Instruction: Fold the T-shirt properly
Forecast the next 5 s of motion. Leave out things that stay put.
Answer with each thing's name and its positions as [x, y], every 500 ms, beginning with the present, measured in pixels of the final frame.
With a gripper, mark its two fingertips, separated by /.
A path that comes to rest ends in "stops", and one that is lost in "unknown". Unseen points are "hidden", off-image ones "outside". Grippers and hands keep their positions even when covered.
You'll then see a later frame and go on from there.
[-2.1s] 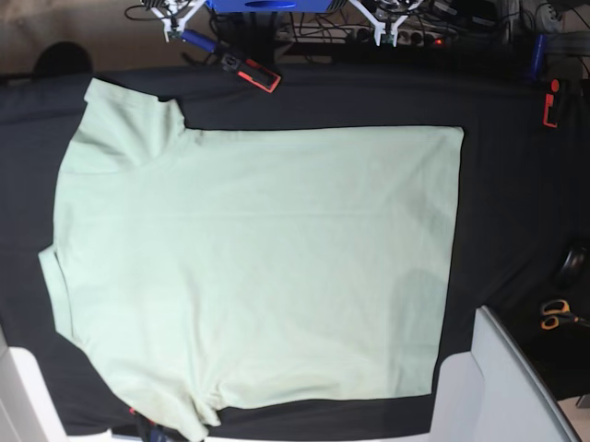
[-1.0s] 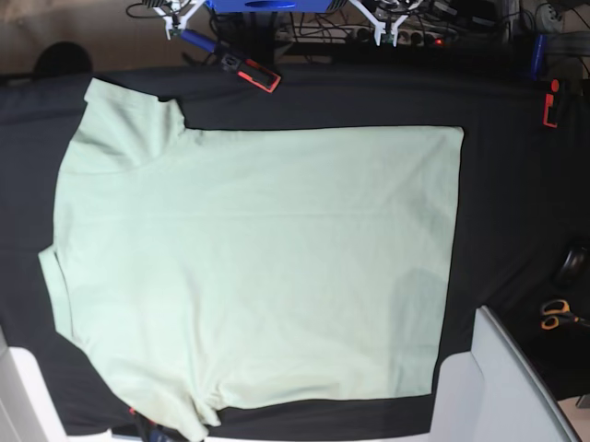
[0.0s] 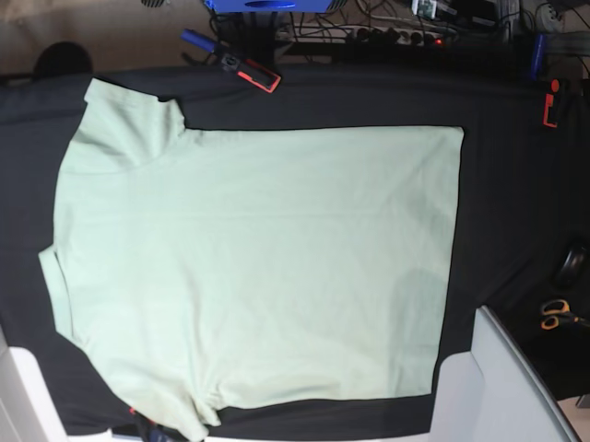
robot's left gripper: outside [442, 12]/[442, 12] [498, 61]/[498, 61] [497, 101]/[497, 101] [530, 119]/[515, 121] [531, 112]/[516, 114] [525, 107]/[510, 110] [501, 128]/[470, 133] [494, 108]/[468, 120] [469, 126]/[443, 137] [451, 139]/[428, 147]
robot's right gripper: outside outside [120, 20]/[120, 20] [131, 98]/[130, 98] [103, 136]/[76, 118] [86, 115]/[67, 92] [117, 112]/[106, 103] [111, 103]/[111, 102] [108, 104]/[107, 103] stops

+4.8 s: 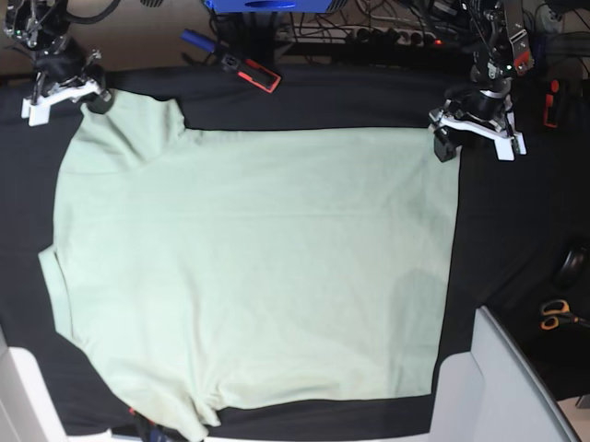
light green T-shirt: [247, 261] [247, 261] [255, 255] [255, 259] [258, 265] [256, 281] [254, 287] [253, 294] [253, 301] stops
robot's left gripper: [459, 137]/[432, 148] [439, 138]/[437, 139] [465, 131]/[463, 131] [464, 139]/[463, 140] [440, 146]/[439, 146] [431, 186]/[429, 186] [438, 213]/[436, 213] [445, 230]/[443, 230] [453, 243]/[452, 244] [453, 245]/[451, 246] [450, 251]/[448, 252]
robot's right gripper: [107, 107]/[107, 106] [107, 107]/[107, 106] [101, 118]/[100, 118] [103, 155]/[103, 155] [88, 189]/[88, 189] [79, 219]/[78, 219] [76, 229]/[75, 228] [81, 236]/[81, 236] [80, 240]/[79, 240] [95, 265]/[95, 265] [106, 270]/[106, 269]

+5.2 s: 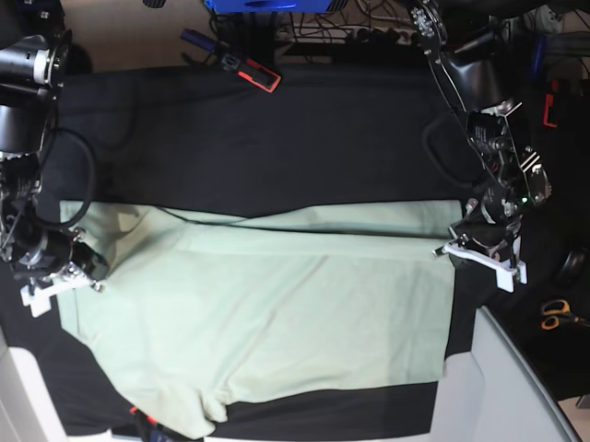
robot's left gripper: [454, 258]/[452, 259] [448, 256]/[447, 257] [453, 268]/[451, 269] [448, 274]/[446, 274] [453, 278]/[451, 278] [443, 273]/[441, 274] [443, 281]/[441, 281] [459, 277]/[428, 287] [508, 231]/[468, 247] [476, 188]/[470, 191] [464, 179]/[448, 186]
robot's right gripper: [106, 271]/[105, 271] [105, 288]/[104, 287] [122, 290]/[121, 290] [119, 296]/[118, 296] [117, 317]/[116, 316] [112, 310]/[112, 309] [113, 317]/[113, 317] [132, 330]/[112, 315] [73, 289]/[63, 258] [75, 241]/[70, 210] [66, 242]/[63, 223]

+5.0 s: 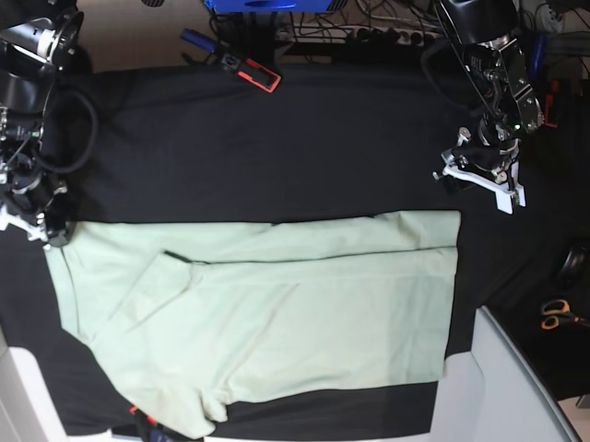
light green T-shirt: [256, 308] [256, 308] [256, 308] [256, 308] [256, 308] [256, 308] [255, 299] [252, 277] [252, 242] [252, 218] [252, 206]
robot's left gripper: [464, 179]/[448, 186] [466, 178]/[446, 187] [464, 195]/[433, 210] [456, 208]/[430, 229] [448, 220]/[424, 242] [430, 221]/[428, 222] [437, 203]/[436, 204] [436, 174]/[435, 175] [447, 139]/[446, 140] [452, 114]/[450, 114] [454, 102]/[452, 103]
robot's right gripper: [66, 242]/[63, 223] [81, 251]/[78, 232] [88, 235]/[87, 234] [88, 234]/[87, 233] [88, 235]/[87, 233] [88, 234]/[87, 233] [84, 222]/[84, 221] [77, 193]/[77, 193] [73, 157]/[73, 156] [75, 125]/[74, 125] [75, 111]/[75, 111]

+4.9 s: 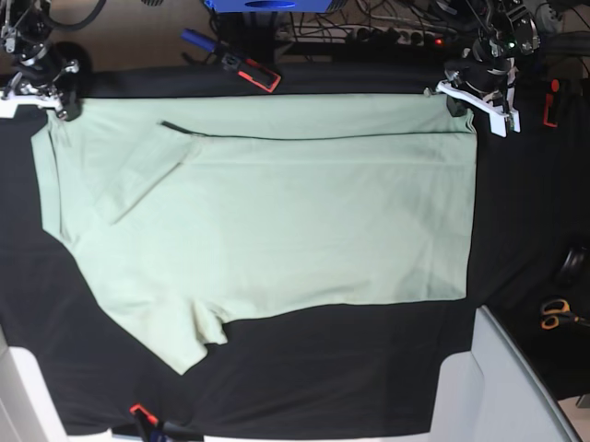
robot's left gripper: [454, 104]/[452, 104] [454, 101]/[453, 102] [513, 63]/[484, 76] [538, 98]/[538, 98] [478, 121]/[478, 121] [471, 118]/[471, 118] stops
robot's right gripper: [75, 112]/[75, 111] [76, 111]/[76, 110] [80, 111]/[74, 91] [105, 114]/[105, 113] [147, 116]/[147, 115] [149, 130]/[149, 129] [170, 142]/[170, 142] [170, 172]/[170, 171] [181, 206]/[181, 205] [204, 227]/[204, 226] [167, 181]/[167, 181]

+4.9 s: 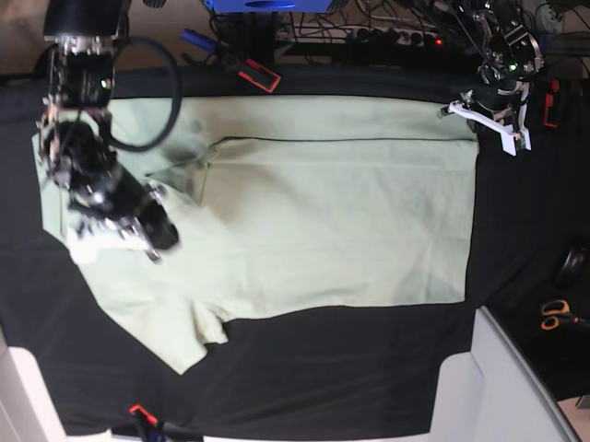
robot's left gripper: [471, 120]/[471, 120] [472, 120]/[472, 120] [472, 120]/[472, 120] [476, 118]/[475, 118] [520, 164]/[520, 164] [491, 114]/[491, 114] [516, 159]/[515, 159] [540, 218]/[502, 229] [501, 244]/[462, 249] [505, 245]/[467, 252] [506, 241]/[468, 247]
robot's right gripper: [179, 249]/[179, 248] [168, 157]/[168, 157] [181, 183]/[181, 182] [206, 204]/[206, 203] [90, 252]/[89, 252] [181, 149]/[181, 149] [94, 241]/[93, 241] [96, 277]/[79, 269] [79, 283]/[51, 265] [109, 284]/[77, 271] [118, 287]/[85, 275]

